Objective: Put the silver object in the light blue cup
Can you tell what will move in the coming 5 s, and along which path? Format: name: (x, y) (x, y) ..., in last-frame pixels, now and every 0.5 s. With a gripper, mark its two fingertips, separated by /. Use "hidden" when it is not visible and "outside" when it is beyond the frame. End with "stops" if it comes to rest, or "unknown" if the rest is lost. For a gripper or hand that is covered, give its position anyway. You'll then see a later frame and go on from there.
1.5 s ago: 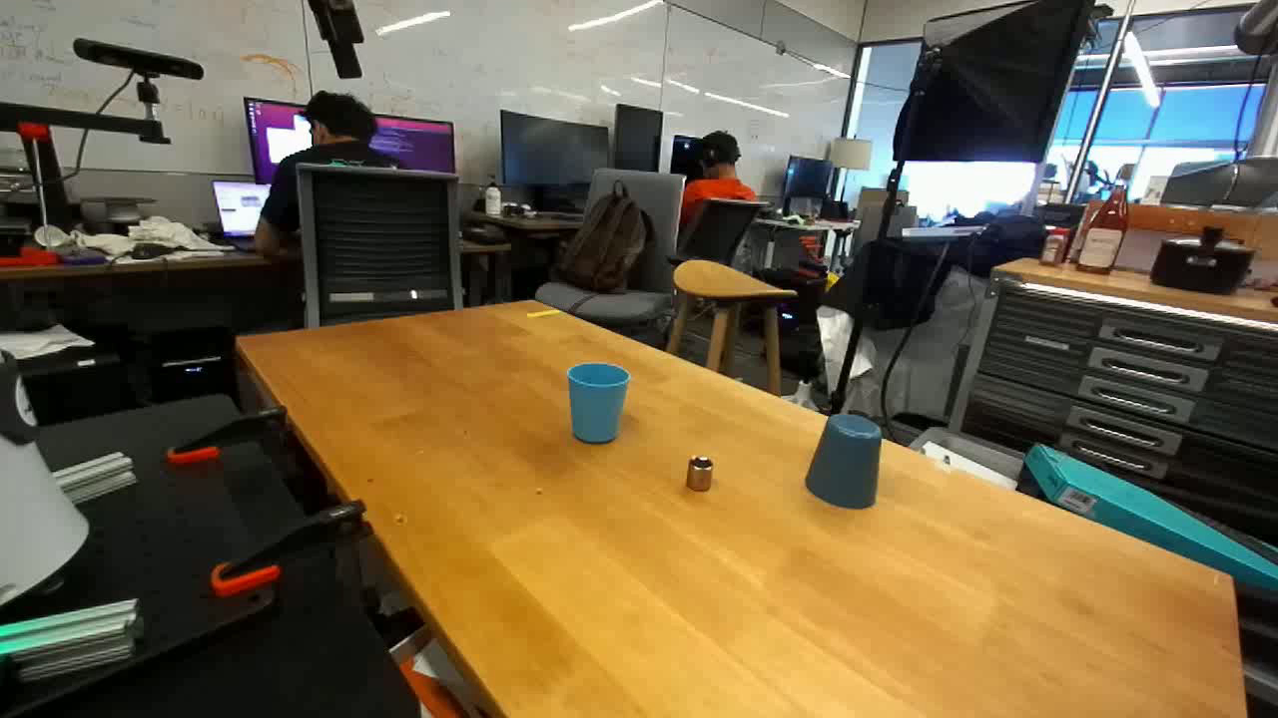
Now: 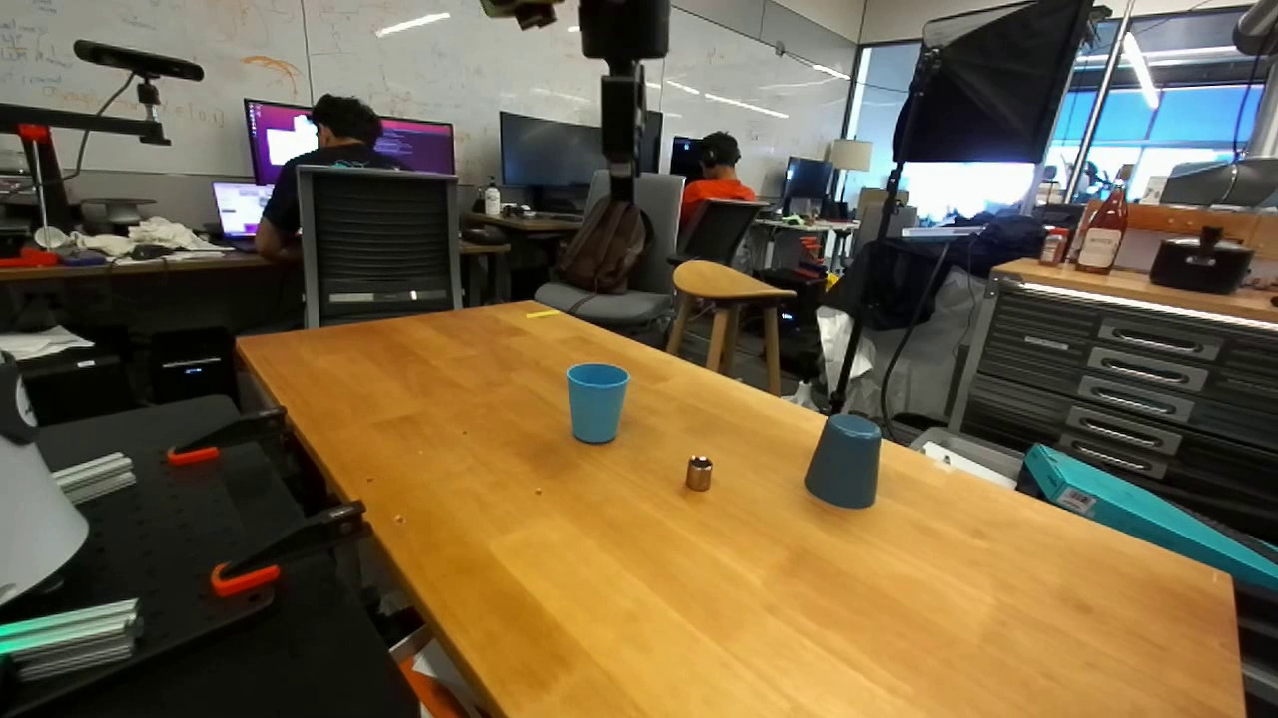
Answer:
silver metal socket: (699, 473) (699, 473) (699, 473) (699, 473) (699, 473) (699, 473) (695, 428) (649, 335) (612, 321) (595, 353) hidden
gripper: (625, 203)/(632, 180) (687, 357)/(695, 326) (689, 443)/(702, 410) (678, 461)/(698, 427) (680, 479)/(703, 444) (688, 491)/(701, 471) (692, 447)/(699, 434) (641, 339)/(646, 327) (603, 331)/(610, 319) (583, 372)/(591, 360) (588, 394)/(599, 377)

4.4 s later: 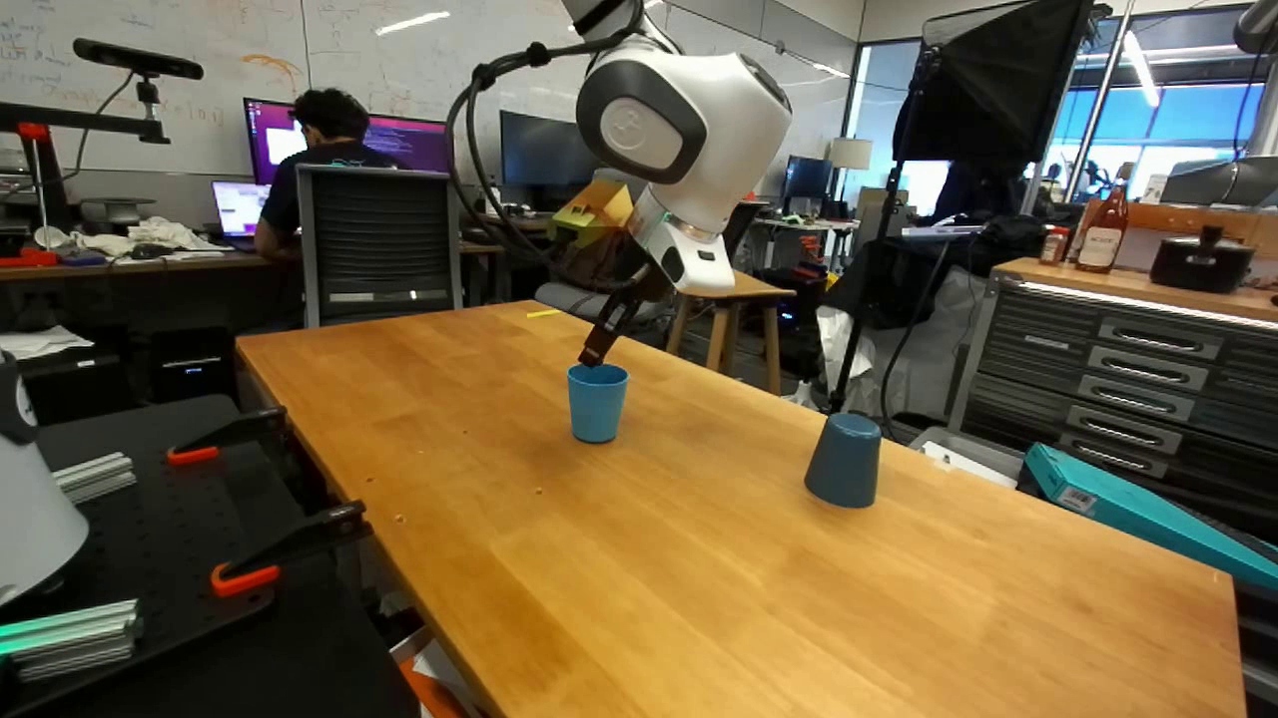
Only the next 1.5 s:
gripper: (585, 365)/(593, 352) (588, 392)/(596, 378) (595, 385)/(600, 377) (603, 344)/(604, 343)

